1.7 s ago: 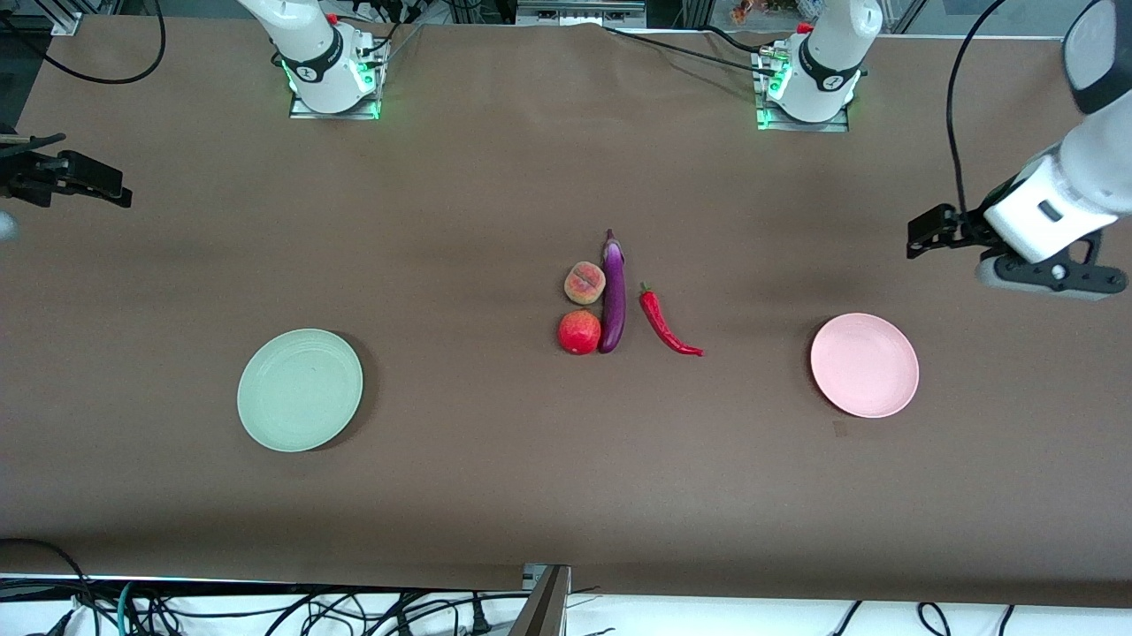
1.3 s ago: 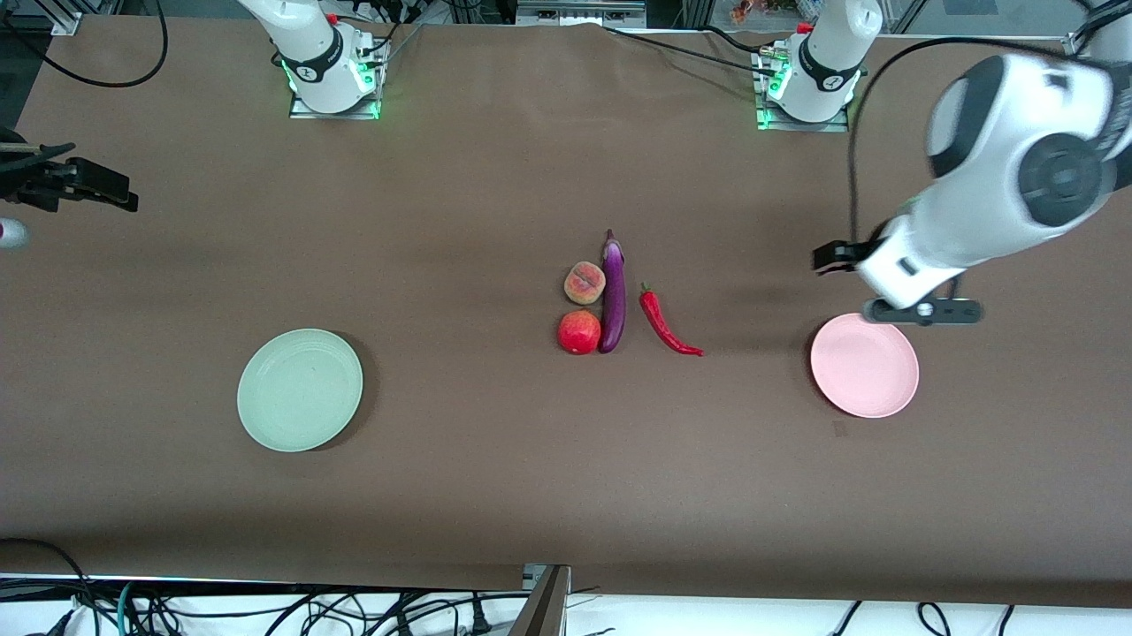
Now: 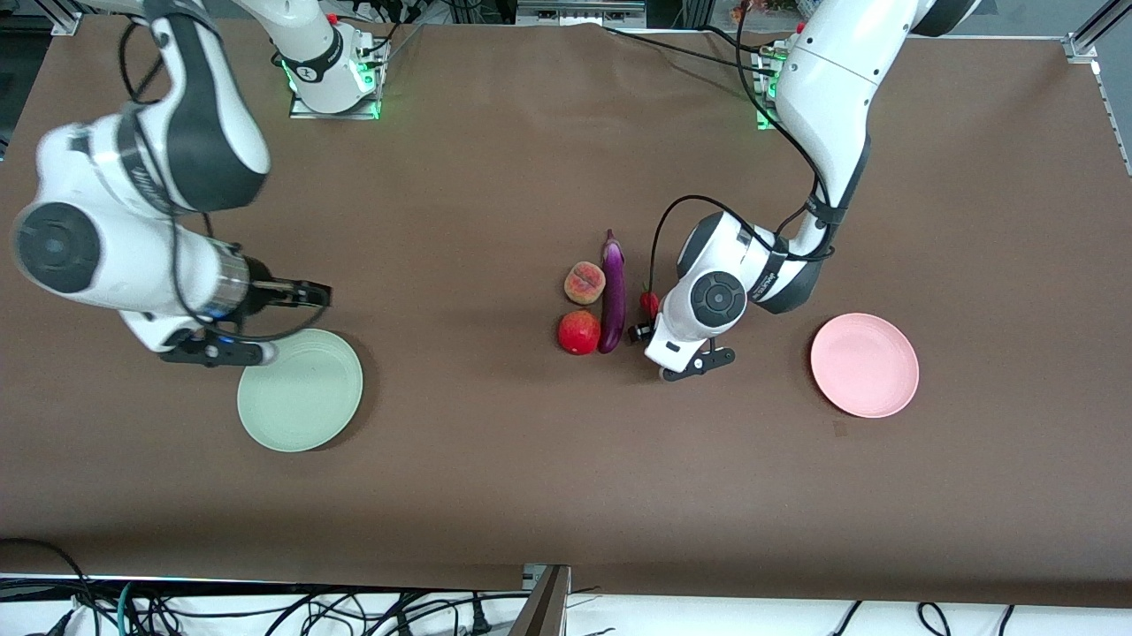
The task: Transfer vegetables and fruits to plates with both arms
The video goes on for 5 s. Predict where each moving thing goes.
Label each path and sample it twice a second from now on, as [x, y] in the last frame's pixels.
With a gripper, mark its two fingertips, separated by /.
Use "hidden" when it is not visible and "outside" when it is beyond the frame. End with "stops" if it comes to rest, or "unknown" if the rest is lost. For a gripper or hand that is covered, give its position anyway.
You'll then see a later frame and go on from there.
red chili pepper: [667, 325] [670, 325] [716, 318] [807, 322] [857, 327] [860, 341] [855, 354] stops
pinkish peach: [584, 283] [584, 283] [584, 283] [584, 283] [584, 283] [584, 283] [584, 283] [541, 297] [483, 316] [349, 364] [281, 371]
red pomegranate: [578, 332] [578, 332] [578, 332] [578, 332] [578, 332] [578, 332] [578, 332] [576, 342] [573, 355] [568, 357] [569, 367]
robot's left gripper: [640, 333]/[680, 321] [655, 329]/[664, 326] [701, 322]/[708, 319] [798, 322]/[807, 321] [854, 326]/[862, 327] [850, 329]/[860, 332] [831, 325]/[875, 339] [771, 312]/[820, 324] [698, 281]/[747, 294] [631, 280]/[678, 287] [596, 290]/[640, 294]
robot's right gripper: [265, 298]/[323, 301] [384, 307]/[438, 319] [479, 296]/[528, 310] [550, 276]/[595, 290] [560, 266]/[604, 278] [561, 276]/[605, 288] [569, 280]/[601, 289] [564, 287]/[598, 296] [463, 311]/[501, 319] [326, 365]/[363, 369] [260, 371]/[294, 372]

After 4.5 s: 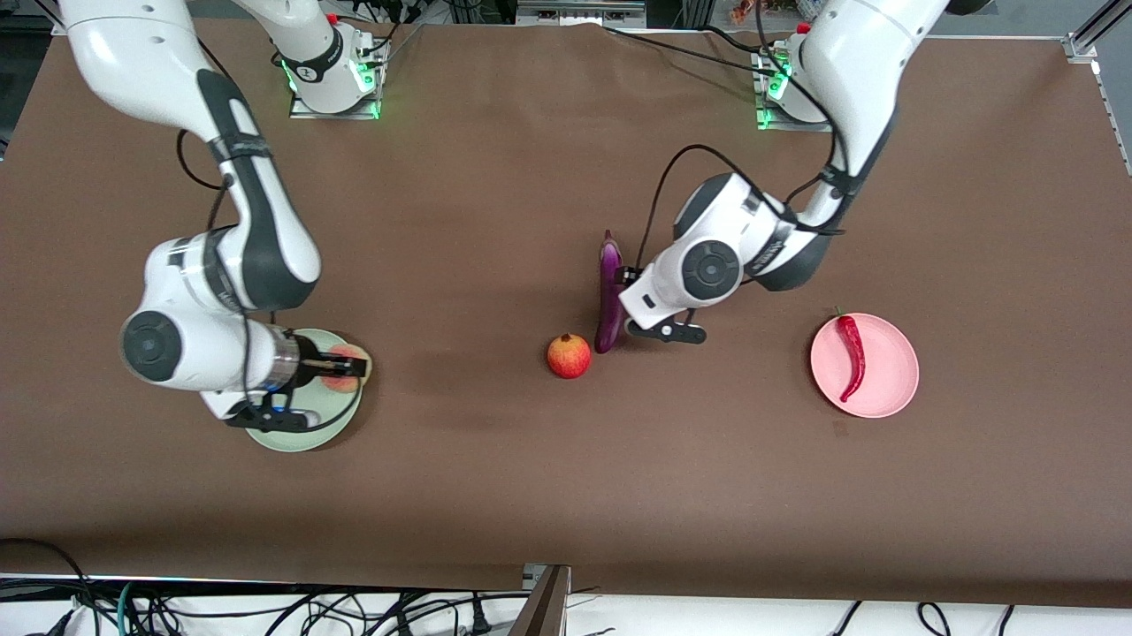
purple eggplant: [612, 293] [612, 293] [620, 293] [718, 290] [855, 308] [902, 333] [896, 344] stops
pinkish peach: [345, 366] [279, 371] [272, 376] stops
red pomegranate: [568, 357] [569, 367] [568, 365] [568, 364] [568, 364] [568, 364] [568, 364] [567, 364] [565, 366] [538, 369] [447, 373]
robot's left gripper: [629, 280]/[676, 286] [596, 290]/[640, 295] [607, 295]/[629, 299] [702, 301]/[723, 303] [865, 330]/[889, 332] [897, 354]/[917, 359] [883, 348]/[908, 355] [875, 350]/[929, 366] [918, 354]/[991, 372] [955, 320]/[1034, 332] [943, 295]/[1018, 303]
robot's right gripper: [323, 366]/[360, 369] [258, 371]/[292, 372] [255, 377]/[288, 378] [256, 389]/[302, 386] [380, 368]/[428, 375] [505, 345]/[552, 354] [534, 347]/[580, 354] [542, 354]/[586, 360] [539, 363]/[584, 368] [543, 366]/[581, 371] [470, 377]/[512, 381]

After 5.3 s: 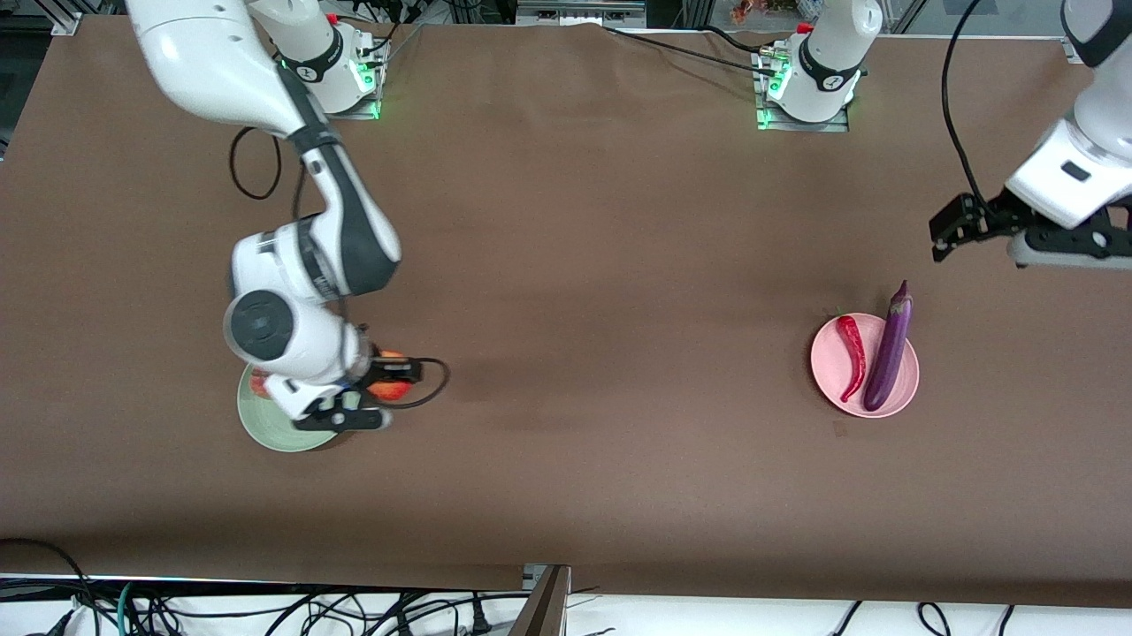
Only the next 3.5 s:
red pomegranate: [389, 376] [310, 378] [314, 383] stops
robot's left gripper: [937, 257]/[1012, 262] [934, 226]/[1006, 229] [931, 236]/[1002, 239] stops
robot's right gripper: [363, 380]/[408, 379] [275, 385]/[317, 380] [291, 390]/[331, 386] [280, 395]/[328, 390] [202, 350]/[258, 346] [112, 269]/[180, 267] [45, 210]/[123, 210] [48, 197]/[125, 198]

